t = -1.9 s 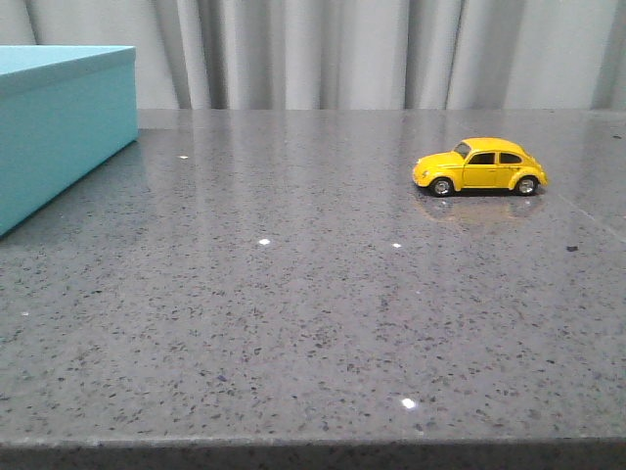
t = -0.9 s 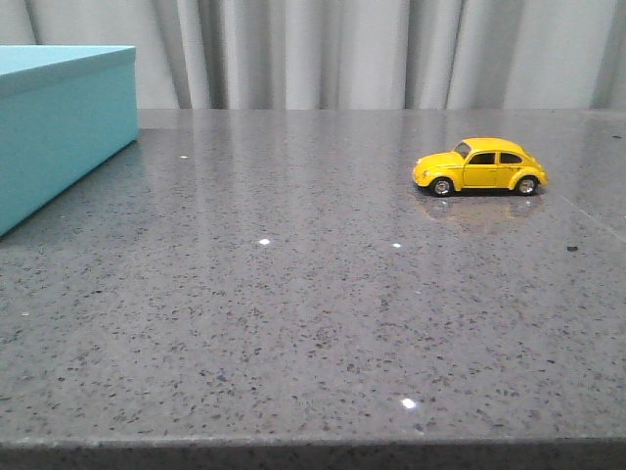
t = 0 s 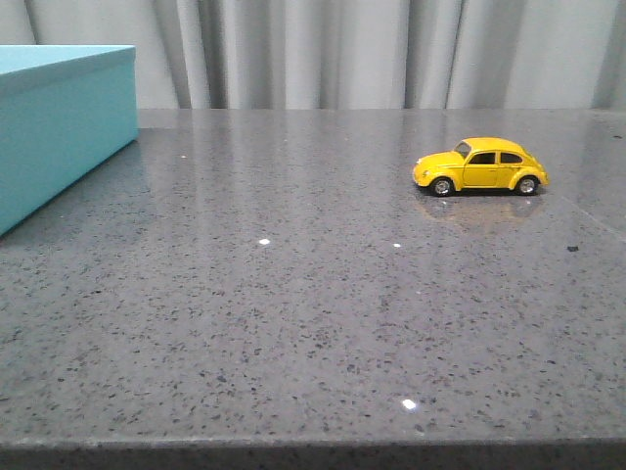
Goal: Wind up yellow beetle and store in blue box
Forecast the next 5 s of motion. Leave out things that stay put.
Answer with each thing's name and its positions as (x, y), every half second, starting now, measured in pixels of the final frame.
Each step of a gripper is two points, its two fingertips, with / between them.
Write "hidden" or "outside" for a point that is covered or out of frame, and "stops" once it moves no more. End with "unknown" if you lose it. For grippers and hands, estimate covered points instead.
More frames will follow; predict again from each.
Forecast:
yellow toy beetle car: (480, 167) (480, 167) (480, 167) (480, 167) (480, 167) (480, 167) (480, 167) (486, 167) (574, 166) (615, 165) (432, 167)
robot's right gripper: outside outside outside outside (552, 14)/(613, 25) (452, 80)/(508, 89) (439, 132)/(493, 138) (442, 145)/(495, 149) (533, 147)/(589, 142) (587, 129)/outside (598, 73)/outside

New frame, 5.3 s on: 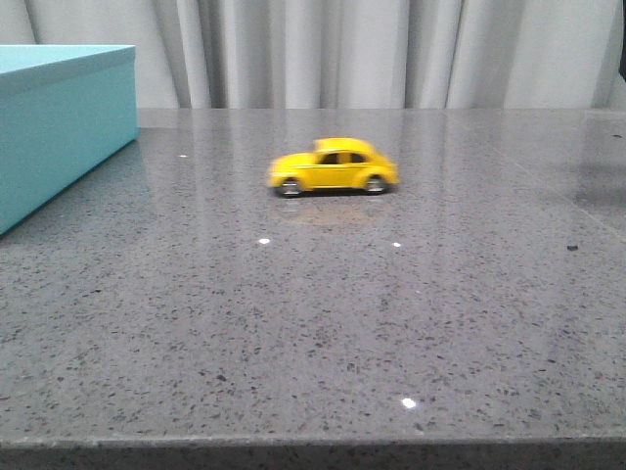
yellow toy beetle car: (334, 168) (167, 173) (137, 173) (137, 173) (137, 173) (137, 173) (137, 173) (143, 141) (153, 87) hidden hidden
robot's left gripper: outside outside outside outside (161, 95)/(173, 119) (167, 136)/(177, 160) (162, 134)/(171, 160) (164, 151)/(172, 173) (168, 96)/(176, 112) outside outside

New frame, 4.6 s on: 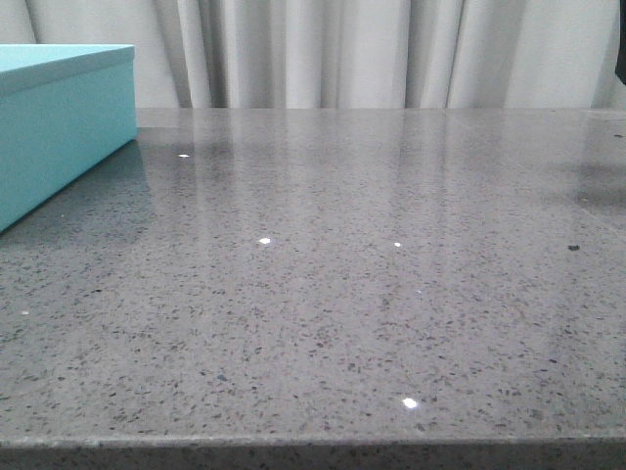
robot's right gripper: (594, 69)/outside (595, 70)/outside (595, 70)/outside (595, 70)/outside (596, 59)/outside outside outside outside outside outside outside

